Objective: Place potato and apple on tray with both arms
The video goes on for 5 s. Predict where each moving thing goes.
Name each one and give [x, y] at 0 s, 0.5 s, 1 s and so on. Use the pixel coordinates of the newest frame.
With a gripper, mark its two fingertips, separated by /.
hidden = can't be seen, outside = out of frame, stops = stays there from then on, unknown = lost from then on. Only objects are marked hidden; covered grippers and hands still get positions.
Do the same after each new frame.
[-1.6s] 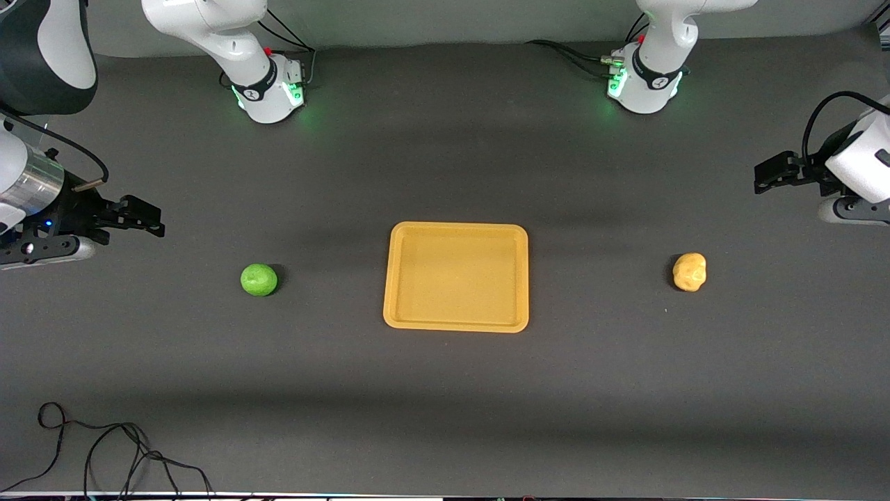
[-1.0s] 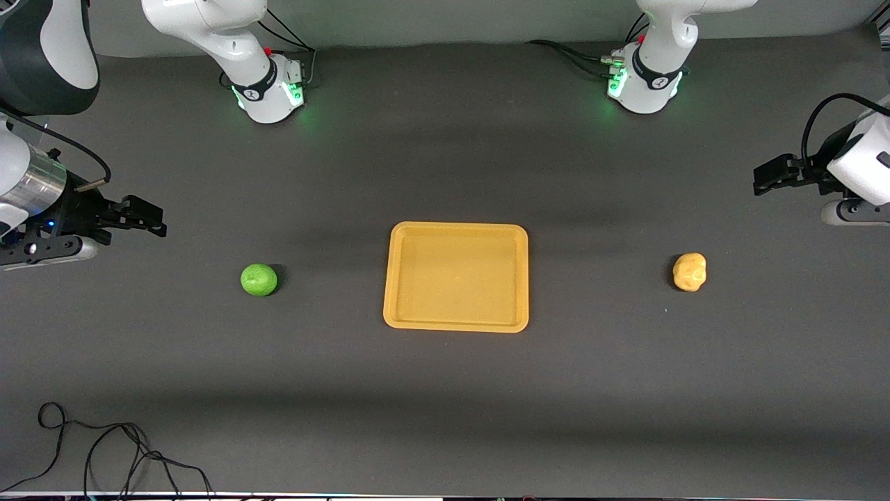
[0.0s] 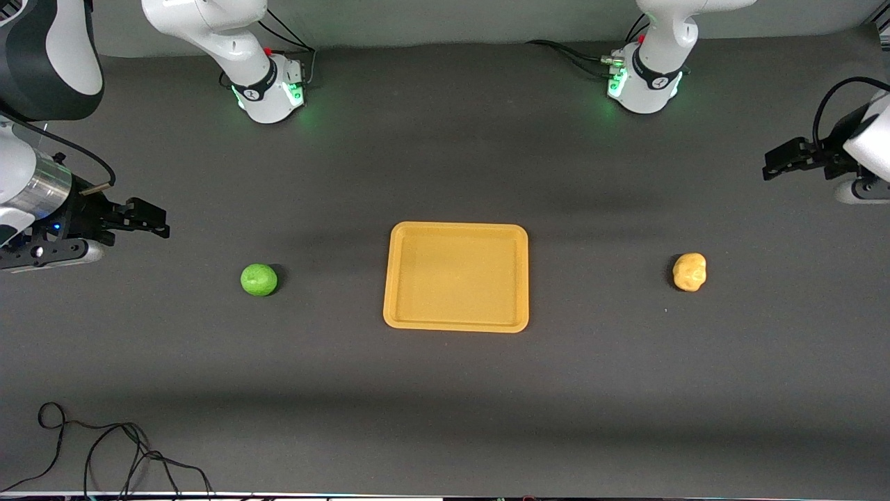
yellow potato: [690, 271] [690, 271] [690, 271] [690, 271] [690, 271] [690, 271] [722, 271] [611, 269] [509, 273] [503, 279] [505, 280]
robot's left gripper: [768, 175]/[825, 174] [743, 190]/[795, 194] [695, 246]/[738, 250] [679, 265]/[719, 270] [669, 273]/[706, 279] [673, 273]/[699, 277] [710, 274]/[742, 277] [590, 272]/[622, 270] [492, 277]/[520, 275] [488, 286]/[514, 284] [487, 285]/[517, 284]
robot's right gripper: [116, 240]/[166, 233] [118, 240]/[168, 233] [141, 259]/[188, 253] [193, 281]/[233, 276] [175, 270]/[217, 264] [130, 241]/[178, 234] [132, 250]/[180, 243] [143, 258]/[191, 249] [113, 253]/[163, 245] stops

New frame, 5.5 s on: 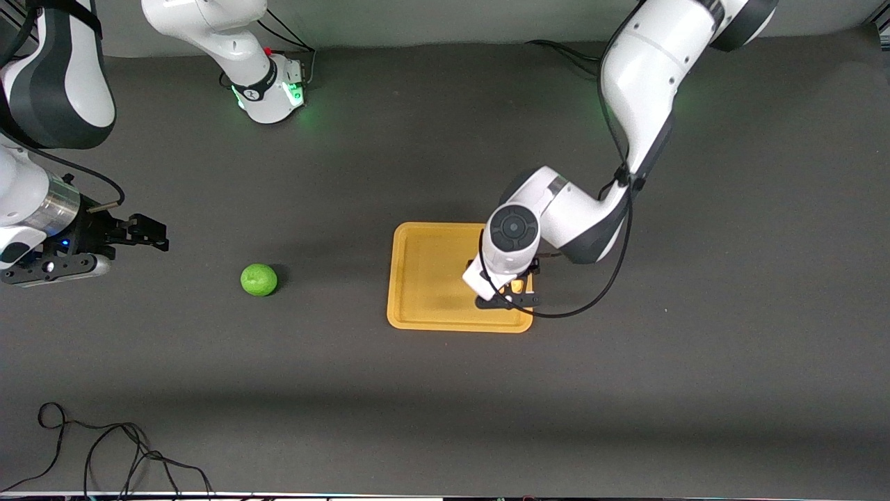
green apple: [259, 280] [259, 280] [259, 280] [259, 280] [259, 280] [256, 280] [254, 280] [254, 286] [257, 301] [311, 289] [427, 278]
robot's left gripper: [481, 274]/[520, 272] [554, 247]/[601, 247] [692, 227]/[744, 233] [746, 189]/[803, 196] [747, 182]/[804, 189] [753, 185]/[811, 191] [753, 193]/[811, 197] stops
robot's right gripper: [116, 254]/[165, 247] [135, 259]/[180, 252] [177, 284]/[217, 278] [225, 288]/[260, 283] [233, 288]/[267, 284] [236, 286]/[270, 282] [237, 285]/[271, 281] [241, 291]/[269, 288] [244, 310]/[276, 304] [293, 294]/[328, 294] [408, 279]/[440, 286]

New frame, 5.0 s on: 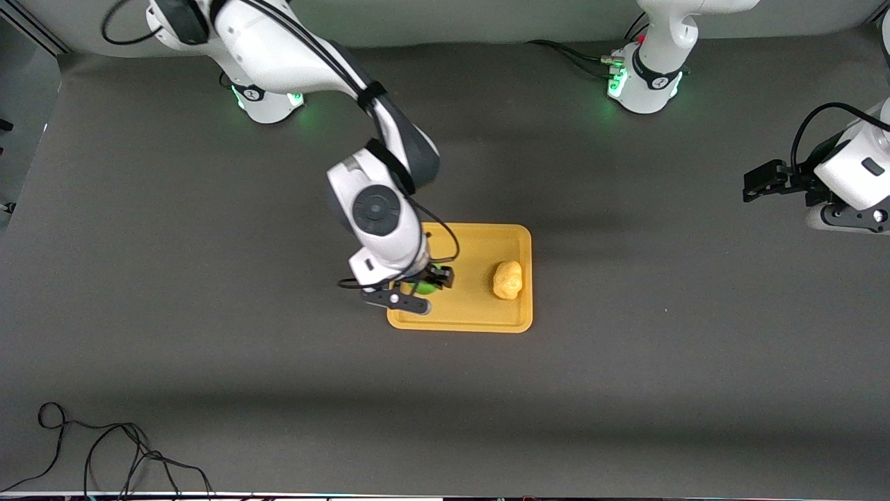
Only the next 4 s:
green apple: [427, 278] [446, 281] [452, 281] stops
robot's right gripper: [408, 279]/[440, 286] [429, 283]/[458, 290] [433, 280]/[468, 289] [429, 286]/[466, 295] [371, 304]/[414, 311] [264, 291]/[313, 293] [169, 240]/[216, 241] [127, 201]/[175, 205] [127, 198]/[176, 201]

